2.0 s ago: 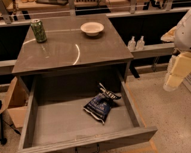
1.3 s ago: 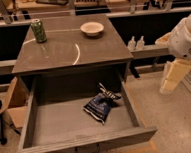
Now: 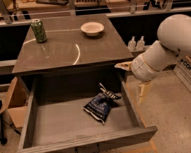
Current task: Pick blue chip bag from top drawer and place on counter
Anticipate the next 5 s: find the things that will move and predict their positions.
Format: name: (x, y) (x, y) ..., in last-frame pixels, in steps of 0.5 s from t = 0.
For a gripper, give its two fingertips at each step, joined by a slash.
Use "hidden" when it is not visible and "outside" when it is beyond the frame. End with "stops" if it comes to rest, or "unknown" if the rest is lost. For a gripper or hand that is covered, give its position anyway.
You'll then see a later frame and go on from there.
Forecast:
blue chip bag: (101, 104) (101, 104) (101, 104) (101, 104) (101, 104) (101, 104) (101, 104) (101, 104) (101, 102) (104, 98) (115, 95)
robot gripper: (115, 66)/(140, 103) (106, 73)/(131, 109) (103, 76)/(129, 112) (102, 76)/(128, 111) (100, 77)/(125, 108) (96, 79)/(120, 108) (91, 81)/(115, 108) (91, 89)/(108, 107) (95, 92)/(105, 103) (102, 91)/(108, 100) (113, 88)/(117, 98)

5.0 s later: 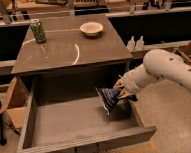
blue chip bag: (115, 95) (124, 89) (128, 75) (128, 62) (122, 51) (112, 44) (101, 38) (95, 37) (89, 37) (89, 35) (86, 35)
robot gripper: (113, 88)/(117, 98) (123, 81)/(125, 92) (129, 68)/(129, 80) (131, 54)/(130, 67) (126, 43)/(124, 56) (115, 36)/(114, 48) (103, 30)/(103, 42) (97, 29)/(97, 41) (90, 28)/(90, 39) (94, 22)/(96, 48) (107, 19)/(106, 53)

